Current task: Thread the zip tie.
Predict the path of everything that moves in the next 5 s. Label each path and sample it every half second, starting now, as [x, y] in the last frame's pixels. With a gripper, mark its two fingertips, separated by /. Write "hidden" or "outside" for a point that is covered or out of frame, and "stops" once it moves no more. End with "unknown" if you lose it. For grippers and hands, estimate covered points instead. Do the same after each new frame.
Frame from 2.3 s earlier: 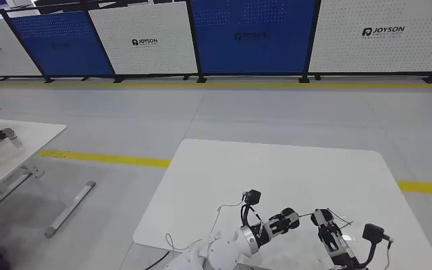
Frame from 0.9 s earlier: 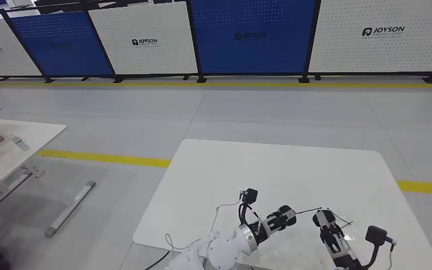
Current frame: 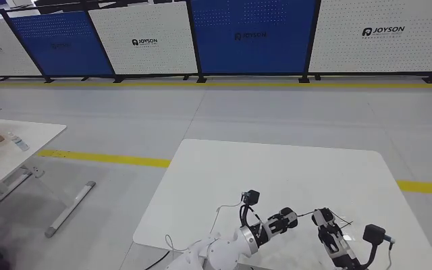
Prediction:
black zip tie: [306, 213] [306, 216] [306, 217] [306, 217] [307, 216] [307, 216] [307, 216] [306, 213] [304, 203] [301, 198] [305, 203]
robot's left gripper: [298, 213]/[298, 212] [299, 215]/[299, 215] [300, 215]/[300, 215] [300, 215]/[301, 215] [300, 213]/[300, 213] [293, 214]/[304, 213] [298, 214]/[299, 214] [297, 211]/[297, 211] [292, 202]/[292, 202] [288, 197]/[288, 197] [292, 202]/[292, 202]
robot's right gripper: [314, 209]/[317, 209] [315, 210]/[317, 210] [316, 210]/[316, 210] [315, 211]/[315, 211] [313, 210]/[313, 210] [317, 209]/[317, 209] [318, 209]/[318, 209] [312, 209]/[317, 209] [308, 215]/[323, 214] [306, 218]/[331, 215] [301, 220]/[331, 214]

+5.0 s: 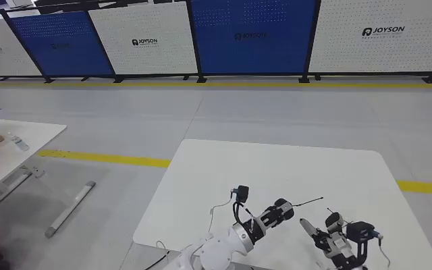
black zip tie: [305, 203] [310, 209] [312, 211] [313, 210] [314, 209] [316, 210] stops
robot's left gripper: [292, 202]/[292, 202] [296, 206]/[296, 206] [300, 211]/[300, 211] [298, 206]/[298, 206] [301, 208]/[301, 208] [303, 209]/[303, 209] [303, 210]/[303, 210] [305, 212]/[305, 211] [302, 209]/[302, 209] [303, 210]/[304, 210] [305, 211]/[306, 211]
robot's right gripper: [301, 220]/[331, 214] [295, 221]/[327, 213] [291, 221]/[324, 211] [293, 217]/[318, 209] [293, 215]/[309, 209] [297, 211]/[305, 208] [301, 210]/[302, 209] [301, 210]/[301, 210] [296, 214]/[309, 209] [301, 212]/[309, 209] [303, 211]/[303, 211]

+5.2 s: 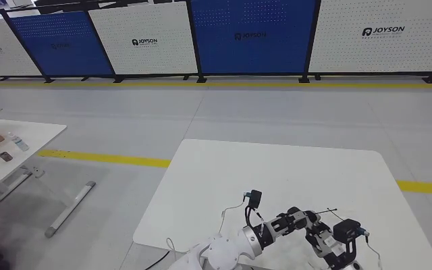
black zip tie: [319, 213] [316, 215] [313, 215] [310, 215] [309, 213] stops
robot's right gripper: [302, 211]/[302, 211] [295, 213]/[296, 213] [294, 215]/[294, 214] [298, 213]/[299, 213] [296, 213]/[302, 211] [291, 224]/[323, 212] [296, 215]/[315, 208] [302, 212]/[302, 212] [299, 213]/[300, 213] [296, 214]/[297, 214] [297, 215]/[301, 213]

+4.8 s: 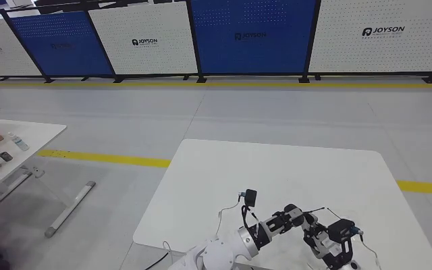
black zip tie: [307, 212] [306, 211] [308, 213] [309, 214] [308, 214] [304, 215] [300, 217] [298, 218] [295, 210] [290, 204] [285, 202]
robot's left gripper: [302, 208]/[302, 208] [301, 207]/[302, 207] [303, 209]/[303, 209] [304, 210]/[304, 210] [303, 210]/[304, 210] [304, 209]/[304, 209] [304, 210]/[304, 209] [304, 210]/[304, 210] [298, 204]/[298, 204] [281, 193]/[281, 193] [282, 196]/[282, 196]
robot's right gripper: [299, 214]/[300, 214] [294, 216]/[301, 212] [293, 216]/[304, 211] [300, 213]/[300, 213] [295, 214]/[296, 214] [292, 215]/[293, 215] [291, 217]/[291, 217] [290, 218]/[290, 217] [294, 216]/[307, 210] [330, 220]/[361, 212] [343, 220]/[373, 217]

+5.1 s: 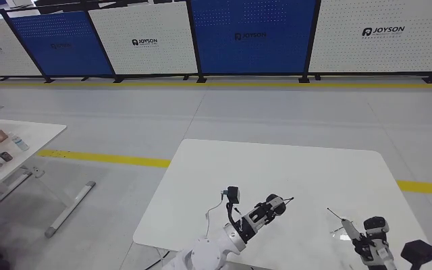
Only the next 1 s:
black zip tie: [284, 202] [260, 191] [254, 190]
robot's left gripper: [282, 196]/[283, 196] [257, 186]/[257, 186] [252, 186]/[252, 186]

